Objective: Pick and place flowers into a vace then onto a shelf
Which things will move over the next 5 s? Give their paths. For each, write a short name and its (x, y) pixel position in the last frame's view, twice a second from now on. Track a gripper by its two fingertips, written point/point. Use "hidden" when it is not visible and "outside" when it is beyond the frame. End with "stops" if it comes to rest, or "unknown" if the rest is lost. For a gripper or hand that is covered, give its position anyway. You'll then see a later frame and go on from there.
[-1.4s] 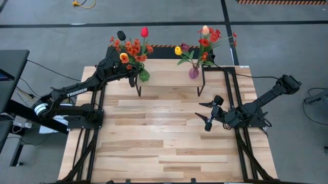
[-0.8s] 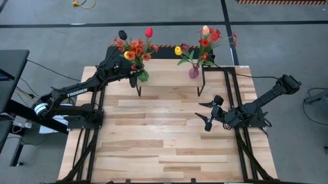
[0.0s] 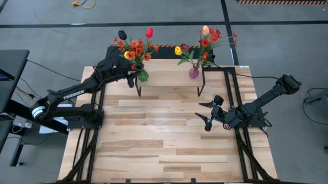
robot's left gripper: (138, 64)/(141, 70) (133, 72)/(135, 77) (130, 92)/(130, 98) (132, 108)/(131, 115) (131, 113)/(130, 120) (132, 113)/(131, 121) (132, 116)/(131, 123) (131, 117)/(131, 124) (131, 117)/(131, 123) (130, 115)/(129, 122) (130, 115)/(129, 122)
robot's right gripper: (195, 113)/(199, 104) (195, 112)/(199, 104) (195, 107)/(199, 99) (198, 123)/(195, 113) (206, 121)/(203, 113) (205, 117)/(203, 108) stops

